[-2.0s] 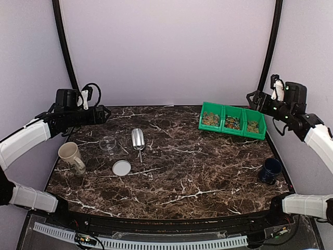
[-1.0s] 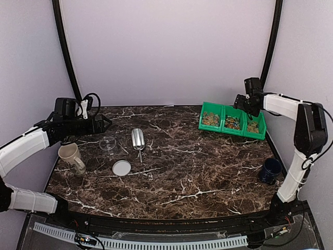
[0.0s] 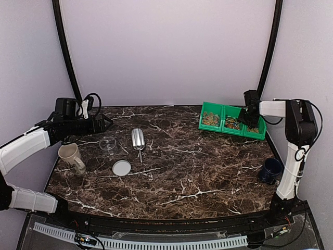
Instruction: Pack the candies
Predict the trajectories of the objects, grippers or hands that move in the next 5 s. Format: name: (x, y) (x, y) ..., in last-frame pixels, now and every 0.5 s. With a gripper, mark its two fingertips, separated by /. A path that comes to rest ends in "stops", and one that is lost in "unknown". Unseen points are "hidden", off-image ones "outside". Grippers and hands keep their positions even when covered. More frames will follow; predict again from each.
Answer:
green three-compartment candy bin: (233, 121) (231, 120) (225, 119) (211, 116) (195, 116) (186, 117) stops
clear round plastic container: (108, 145) (108, 145) (108, 145) (108, 145) (108, 145) (108, 145) (108, 145) (108, 146) (107, 147) (106, 148) (127, 145)
robot's left gripper: (98, 126)/(112, 122) (99, 127)/(113, 123) (100, 127)/(113, 123) (100, 128)/(113, 123) (100, 128)/(113, 124) (102, 135)/(116, 131) (108, 138)/(119, 137) (112, 144)/(119, 144) (113, 147)/(116, 147) (114, 147)/(115, 147) (131, 137)/(131, 137)
robot's right gripper: (241, 120)/(249, 123) (240, 120)/(244, 121) (235, 119)/(239, 120) (220, 116)/(223, 117) (201, 115)/(206, 116) (193, 112)/(206, 113) (217, 108)/(232, 109) (222, 123)/(237, 124) (220, 125)/(234, 125) stops

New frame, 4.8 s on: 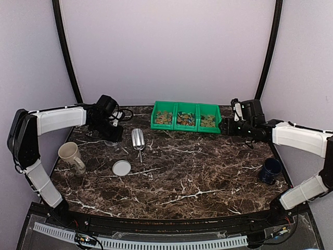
clear round plastic container: (112, 142) (149, 151) (173, 164) (181, 171) (185, 172) (187, 173) stops
robot's left gripper: (121, 140)/(122, 140) (153, 141)/(154, 141) (180, 172)/(181, 173) (184, 175)/(184, 176) (192, 177)/(194, 179) (189, 159)/(198, 172) (130, 130)/(148, 137) (105, 132)/(123, 133) (95, 131)/(113, 129) stops
robot's right gripper: (219, 125)/(232, 125) (221, 124)/(235, 125) (233, 121)/(247, 124) (233, 121)/(247, 124) (233, 121)/(247, 124) (229, 121)/(244, 124) (200, 130)/(217, 127) (151, 129)/(167, 124) (133, 149)/(147, 143) (138, 158)/(150, 153) (141, 156)/(148, 152)

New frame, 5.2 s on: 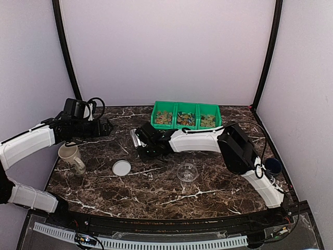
metal scoop: (137, 143) (137, 142) (153, 125) (188, 129) (218, 147) (225, 152) stops
robot's right gripper: (141, 155)/(147, 152) (143, 153)/(144, 152) (157, 138)/(158, 138) (196, 141)/(197, 140) (221, 159)/(223, 159) (225, 164)/(227, 164) (220, 165)/(229, 164) (217, 135)/(231, 136) (219, 113)/(231, 115) (217, 117)/(225, 118) (217, 119)/(219, 120)

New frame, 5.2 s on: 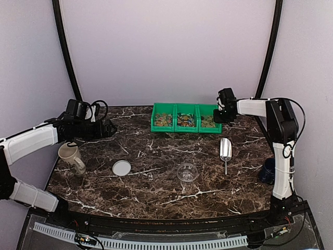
green three-compartment candy bin: (186, 118) (167, 125) (149, 133) (138, 140) (139, 146) (144, 144) (153, 138) (163, 136) stops
white round lid: (122, 168) (122, 168) (122, 168) (123, 170) (127, 178) (130, 182) stops
robot's right gripper: (216, 120)/(218, 120) (200, 122)/(203, 121) (176, 125)/(178, 125) (169, 128)/(171, 127) (169, 131)/(170, 130) (173, 130)/(175, 129) (188, 125)/(190, 124) (195, 127)/(200, 123) (202, 121)/(216, 116) (216, 135)/(231, 135) (216, 152)/(231, 153)

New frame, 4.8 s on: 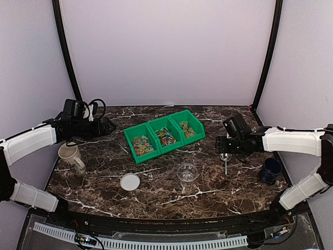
metal scoop: (226, 153) (226, 153) (226, 153) (226, 153) (226, 152) (208, 133) (184, 125) (161, 137) (144, 147) (141, 149) (142, 145)
robot's left gripper: (100, 132)/(115, 127) (101, 132)/(116, 127) (101, 132)/(116, 127) (101, 132)/(116, 128) (101, 133)/(116, 128) (108, 133)/(120, 128) (116, 134)/(125, 129) (124, 140)/(130, 135) (128, 144)/(134, 140) (130, 145)/(134, 142) (132, 144)/(132, 144)
robot's right gripper: (216, 145)/(231, 146) (221, 160)/(233, 161) (223, 162)/(232, 164) (223, 163)/(228, 164) (223, 162)/(225, 162) (212, 145)/(213, 145) (184, 133)/(185, 132) (165, 143)/(165, 141) (161, 152)/(161, 151) (157, 152)/(157, 151) (156, 150)/(156, 149)

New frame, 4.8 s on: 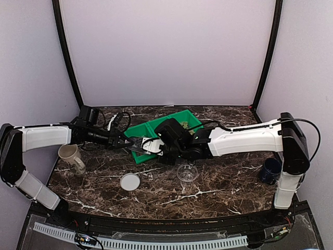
metal scoop: (142, 146) (143, 144) (145, 143) (147, 142) (146, 142) (147, 142) (147, 142) (149, 139) (154, 133) (165, 122) (183, 107)
robot's left gripper: (132, 144)/(133, 143) (133, 144)/(133, 144) (134, 141)/(134, 140) (135, 140)/(135, 140) (135, 140)/(135, 140) (135, 140)/(135, 140) (135, 140)/(135, 140) (135, 140)/(135, 140) (135, 140)/(135, 139) (130, 140)/(134, 136) (124, 114)/(134, 114)
robot's right gripper: (157, 151)/(157, 149) (159, 154)/(160, 146) (159, 153)/(163, 139) (159, 148)/(162, 140) (157, 148)/(159, 142) (159, 146)/(161, 139) (158, 147)/(160, 142) (158, 147)/(159, 143) (159, 146)/(160, 144) (173, 131)/(174, 129) (191, 117)/(193, 116)

